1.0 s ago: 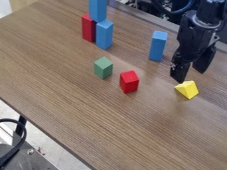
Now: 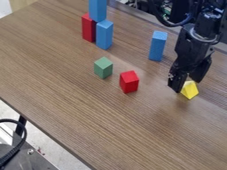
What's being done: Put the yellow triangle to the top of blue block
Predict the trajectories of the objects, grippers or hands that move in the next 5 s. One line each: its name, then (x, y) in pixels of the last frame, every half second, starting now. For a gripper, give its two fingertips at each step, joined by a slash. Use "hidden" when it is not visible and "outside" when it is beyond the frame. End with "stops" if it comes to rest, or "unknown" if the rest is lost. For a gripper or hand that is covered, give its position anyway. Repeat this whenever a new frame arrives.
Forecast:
yellow triangular block: (188, 89) (187, 89) (188, 89) (191, 79) (192, 44) (181, 21) (167, 21) (164, 24) (161, 28) (159, 31) (159, 32)
black robot gripper: (175, 90)/(195, 80) (178, 94)/(197, 85) (183, 97)/(197, 89) (187, 86)/(200, 79) (189, 51)/(200, 43) (179, 28)/(186, 22) (167, 28)/(171, 21) (164, 32)/(168, 24) (161, 35)/(165, 28) (159, 37)/(166, 26) (158, 38)/(166, 24)

